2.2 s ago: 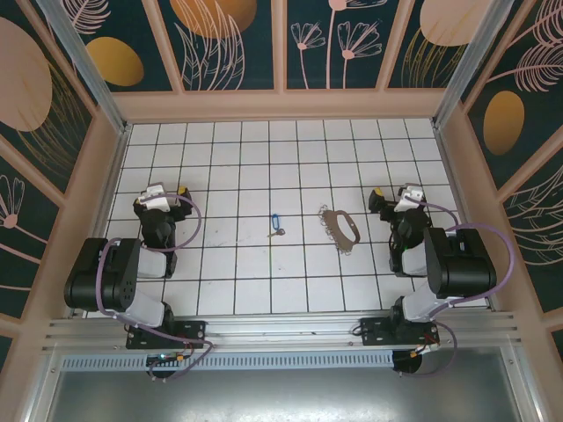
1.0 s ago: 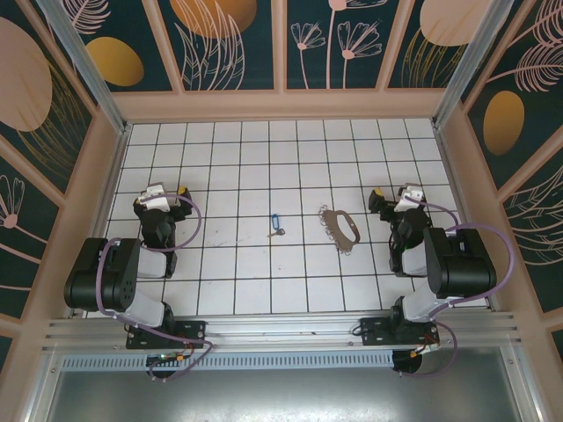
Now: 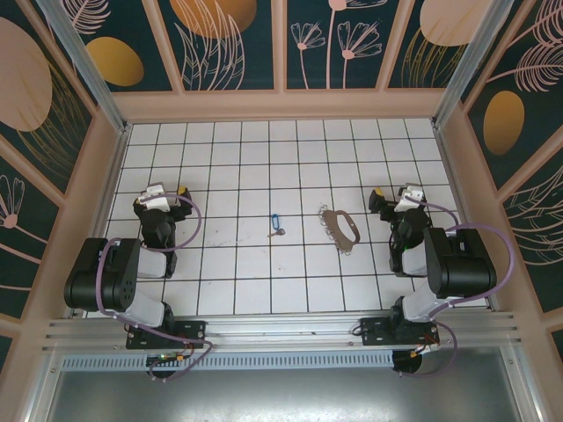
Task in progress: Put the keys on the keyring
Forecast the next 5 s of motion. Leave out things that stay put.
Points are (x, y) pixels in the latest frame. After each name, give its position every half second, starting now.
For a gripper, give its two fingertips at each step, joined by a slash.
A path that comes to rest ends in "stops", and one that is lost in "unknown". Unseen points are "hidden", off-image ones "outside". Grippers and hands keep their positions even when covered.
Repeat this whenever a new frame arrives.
metal key holder plate with rings: (339, 229) (339, 229) (339, 229) (339, 229) (339, 229) (338, 231) (331, 237) (320, 244) stops
robot's left gripper: (148, 195)/(179, 188) (144, 176)/(176, 169) (200, 180)/(226, 179) (248, 201)/(271, 206) (246, 206)/(267, 212) (242, 206)/(264, 211) (241, 208)/(263, 213) (239, 210)/(262, 214) stops
robot's right gripper: (380, 188)/(410, 192) (370, 175)/(402, 177) (346, 191)/(376, 195) (330, 206)/(355, 207) (319, 208)/(335, 205) (320, 212)/(325, 210) (308, 219)/(308, 219) (296, 223)/(309, 218) (307, 219)/(318, 215) (302, 229)/(311, 224) (300, 227)/(307, 224)

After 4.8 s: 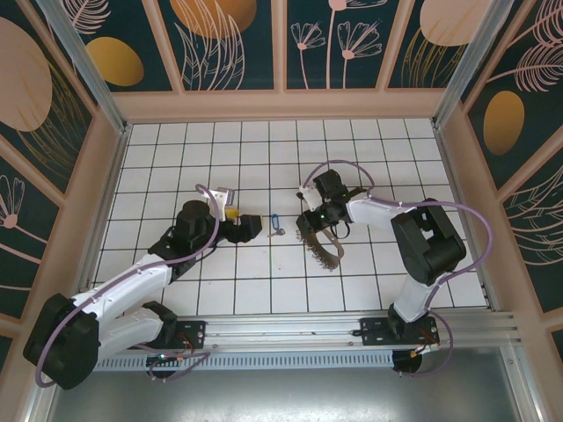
metal key holder plate with rings: (320, 244) (320, 244) (320, 244) (319, 245) (314, 245) (286, 241) (274, 243) (276, 246) (281, 249) (284, 252) (284, 253)
robot's left gripper: (239, 212)/(261, 217) (239, 212)/(261, 217) (239, 212)/(261, 217) (236, 215)/(259, 219) (239, 214)/(260, 219) (244, 204)/(256, 218) (257, 210)/(261, 220) (279, 235)/(280, 243) (281, 235)/(283, 243) (284, 236)/(286, 244) (287, 237)/(288, 243)
robot's right gripper: (300, 227)/(307, 223) (300, 228)/(307, 225) (301, 228)/(305, 225) (302, 227)/(303, 227) (295, 226)/(295, 226) (286, 222)/(286, 222) (287, 232)/(287, 231) (290, 238)/(290, 237) (289, 240)/(289, 240) stops

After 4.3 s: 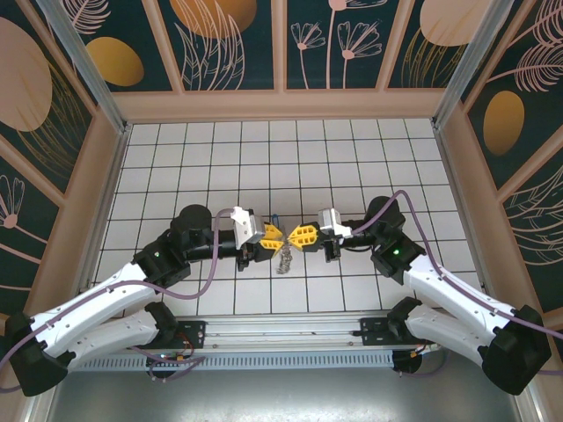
metal key holder plate with rings: (284, 251) (284, 253) (284, 254) (284, 255) (287, 258) (289, 260) (284, 259) (280, 259) (276, 260) (272, 261) (271, 263)
robot's left gripper: (282, 236)/(284, 243) (286, 237)/(287, 243) (285, 237)/(287, 246) (285, 239)/(286, 248) (285, 239)/(286, 250) (287, 241)/(288, 250) (287, 245)/(287, 245) (284, 238)/(284, 238) (275, 252)/(275, 252) stops
robot's right gripper: (289, 240)/(289, 239) (289, 242)/(288, 241) (289, 243)/(289, 242) (295, 248)/(295, 247) (294, 247)/(294, 246) (291, 246)/(291, 246) (291, 248)/(291, 235) (290, 240)/(295, 226) (285, 256)/(288, 244) (279, 256)/(281, 247) (276, 256)/(277, 251)

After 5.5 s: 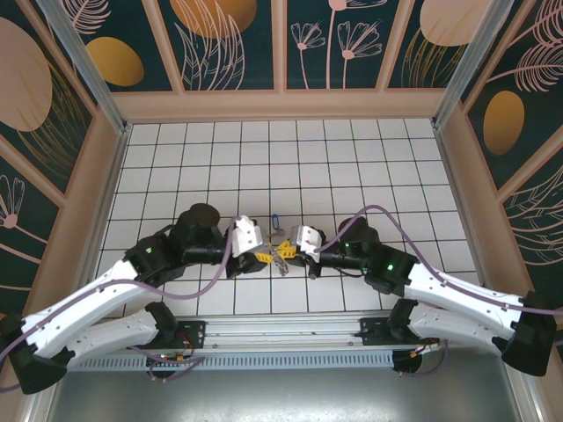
metal key holder plate with rings: (278, 258) (280, 271) (277, 274) (276, 277) (277, 278) (275, 277) (271, 273) (268, 271) (266, 271) stops
robot's left gripper: (271, 246)/(273, 257) (268, 244)/(271, 257) (277, 246)/(278, 257) (279, 251)/(279, 254) (279, 248)/(280, 254) (279, 251)/(279, 251) (276, 250)/(276, 250) (275, 256)/(275, 256) (274, 257)/(274, 257) stops
robot's right gripper: (278, 251)/(279, 251) (283, 259)/(283, 258) (285, 254)/(285, 253) (286, 252)/(286, 251) (286, 252)/(286, 251) (286, 250)/(286, 250) (282, 248)/(285, 237) (282, 253)/(284, 243) (278, 253)/(279, 246) stops

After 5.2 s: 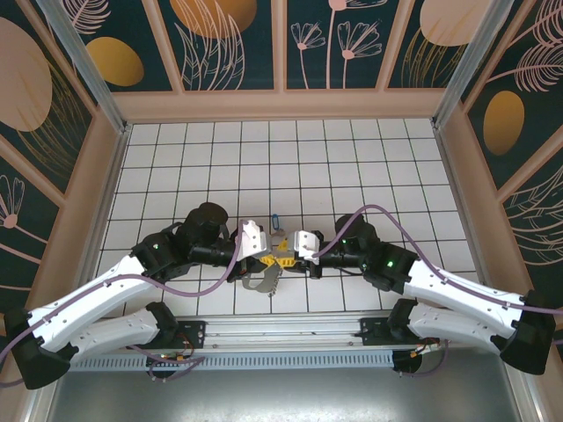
metal key holder plate with rings: (264, 275) (262, 279) (262, 278) (277, 270) (278, 267) (275, 269) (274, 271) (274, 267) (265, 264) (256, 262) (249, 260)
robot's left gripper: (273, 260)/(273, 260) (273, 261)/(273, 261) (273, 259)/(273, 262) (271, 243)/(273, 257) (272, 243)/(275, 258) (275, 247)/(276, 255) (278, 253)/(278, 253) (275, 250)/(275, 251) (271, 247)/(271, 247) (251, 242)/(251, 242) (243, 241)/(243, 242)
robot's right gripper: (277, 260)/(278, 251) (277, 260)/(277, 256) (278, 259)/(278, 258) (284, 256)/(284, 255) (284, 254)/(284, 253) (282, 253)/(282, 252) (282, 250)/(283, 250) (286, 252)/(288, 245) (289, 227)/(298, 212) (287, 222)/(295, 213) (276, 223)/(282, 217)

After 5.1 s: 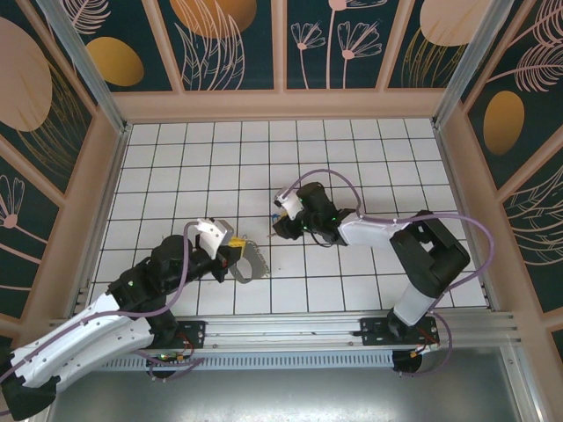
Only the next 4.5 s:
robot's right gripper: (275, 225)/(282, 218) (277, 231)/(282, 225) (277, 230)/(278, 228) (282, 233)/(282, 233) (286, 230)/(287, 229) (283, 232)/(291, 225) (284, 230)/(291, 225) (284, 230)/(290, 226) (284, 231)/(289, 229) (283, 230)/(286, 229)

